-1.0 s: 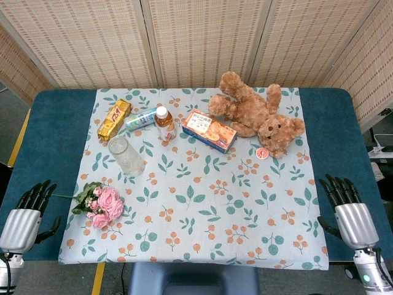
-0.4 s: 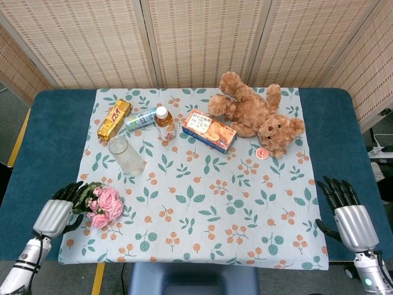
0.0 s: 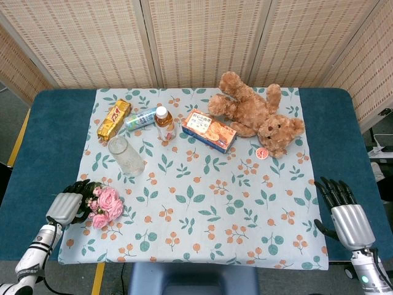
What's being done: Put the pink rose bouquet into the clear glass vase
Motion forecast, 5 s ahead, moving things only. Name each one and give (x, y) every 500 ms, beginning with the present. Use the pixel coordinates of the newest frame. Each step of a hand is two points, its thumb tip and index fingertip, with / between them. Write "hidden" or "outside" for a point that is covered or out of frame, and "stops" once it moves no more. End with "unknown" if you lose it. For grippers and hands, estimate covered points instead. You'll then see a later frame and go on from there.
pink rose bouquet: (98, 205) (99, 204) (103, 203) (79, 177) (41, 136) (71, 102) (107, 91) (120, 94) (122, 91) stops
left robot hand: (88, 211)/(96, 184) (93, 208)/(103, 186) (94, 205)/(98, 191) (70, 184)/(71, 169) (44, 153)/(41, 141) (76, 121)/(71, 109) (109, 111)/(104, 97) (120, 113)/(116, 99) (120, 110)/(117, 96) stops

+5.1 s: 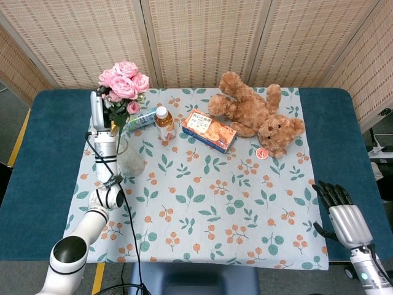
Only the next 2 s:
pink rose bouquet: (123, 91) (115, 105) (111, 120) (118, 134) (120, 137)
left robot hand: (120, 111)/(118, 96) (114, 123)/(111, 109) (111, 140)/(107, 114) (116, 156)/(109, 118) (122, 163)/(106, 130)
right robot hand: (315, 223)/(313, 185) (313, 226)/(311, 187) (311, 228)/(308, 189) (309, 230)/(306, 191) (308, 230)/(305, 192)

